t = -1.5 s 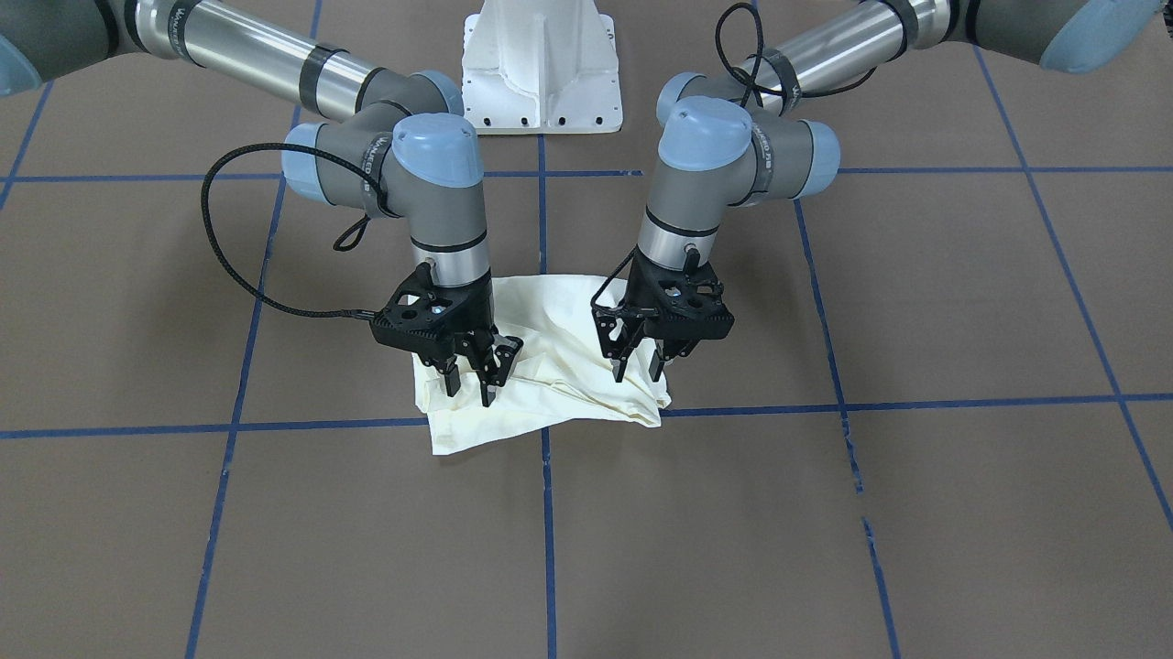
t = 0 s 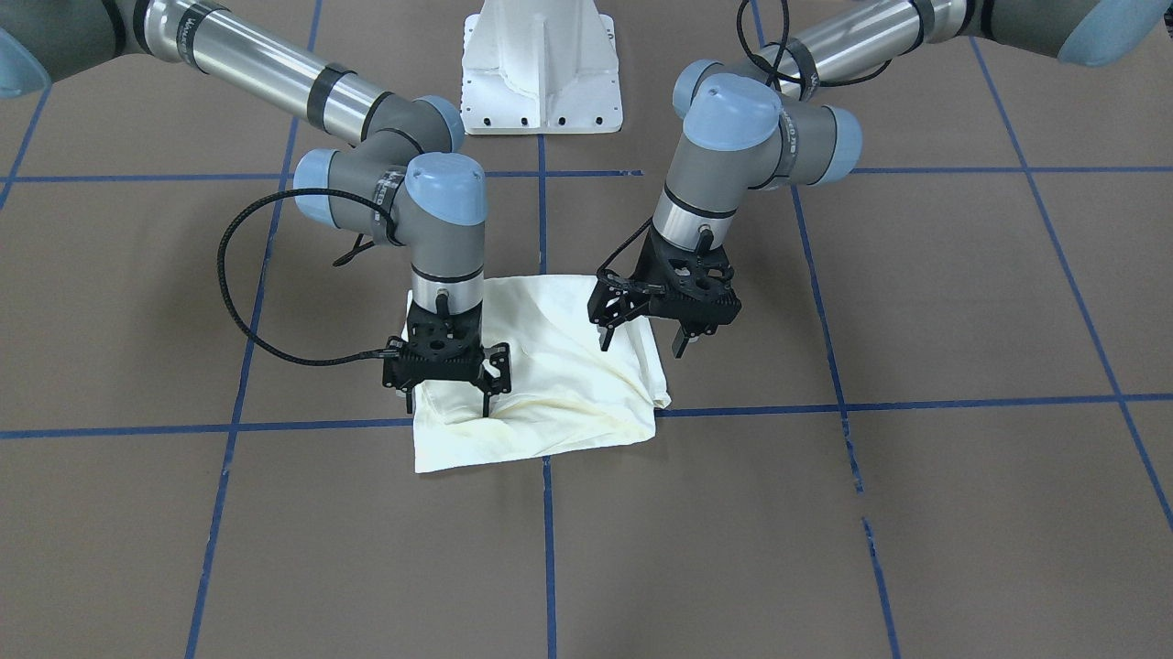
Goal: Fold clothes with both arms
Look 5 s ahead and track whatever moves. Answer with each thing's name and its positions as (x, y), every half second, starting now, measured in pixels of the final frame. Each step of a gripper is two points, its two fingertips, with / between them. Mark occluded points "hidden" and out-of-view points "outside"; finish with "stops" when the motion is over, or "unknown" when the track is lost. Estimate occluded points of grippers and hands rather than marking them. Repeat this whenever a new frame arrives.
robot's left gripper: (672, 354)/(606, 348) (669, 352)/(602, 344) (646, 320)/(586, 305) (630, 298)/(575, 282) (606, 291)/(579, 283) (607, 288)/(606, 287) (627, 282)/(625, 281) (648, 274)/(601, 250) (635, 280)/(584, 258) (639, 298)/(589, 280) (625, 281)/(575, 259)
robot's right gripper: (469, 427)/(399, 423) (434, 464)/(362, 456) (444, 456)/(368, 450) (443, 455)/(368, 449) stops

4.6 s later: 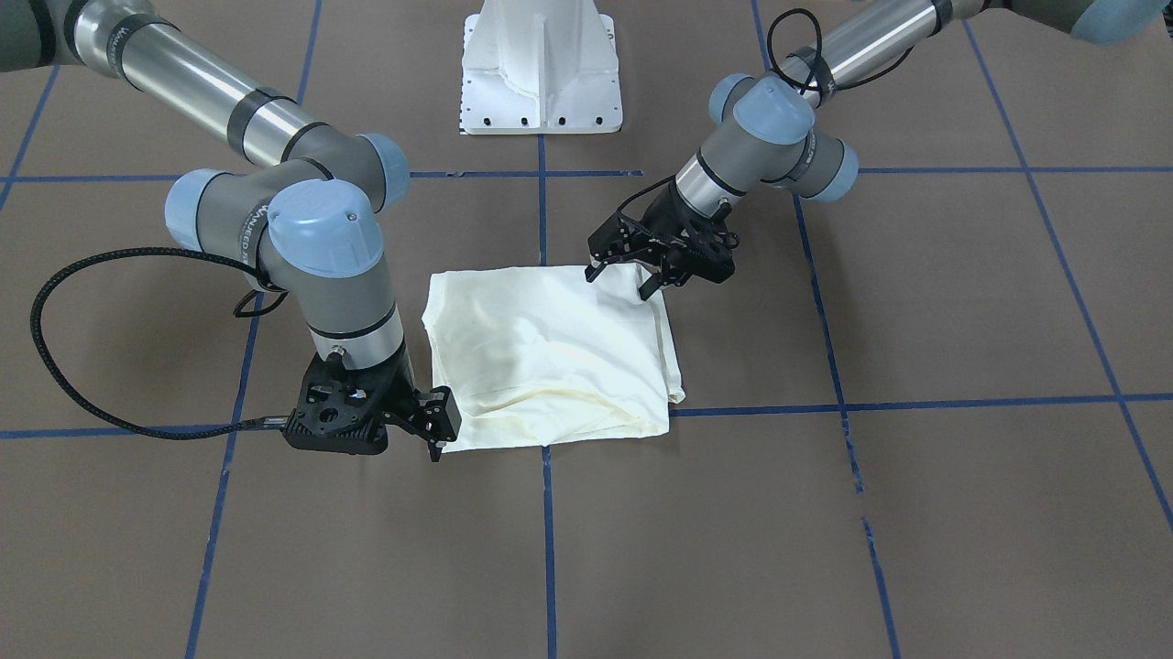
robot's left gripper: (638, 297)/(588, 280) (622, 278)/(572, 256) (621, 285)/(571, 266) (631, 292)/(582, 275) (629, 290)/(579, 271) (673, 301)/(616, 283) (868, 274)/(793, 257) (1154, 246)/(1056, 232) outside/(1160, 233) outside outside
robot's right gripper: (434, 455)/(359, 449) (434, 455)/(359, 449) (433, 455)/(358, 449) (433, 455)/(358, 449) (433, 455)/(358, 449) (353, 449)/(272, 445) (76, 376)/outside outside outside outside outside

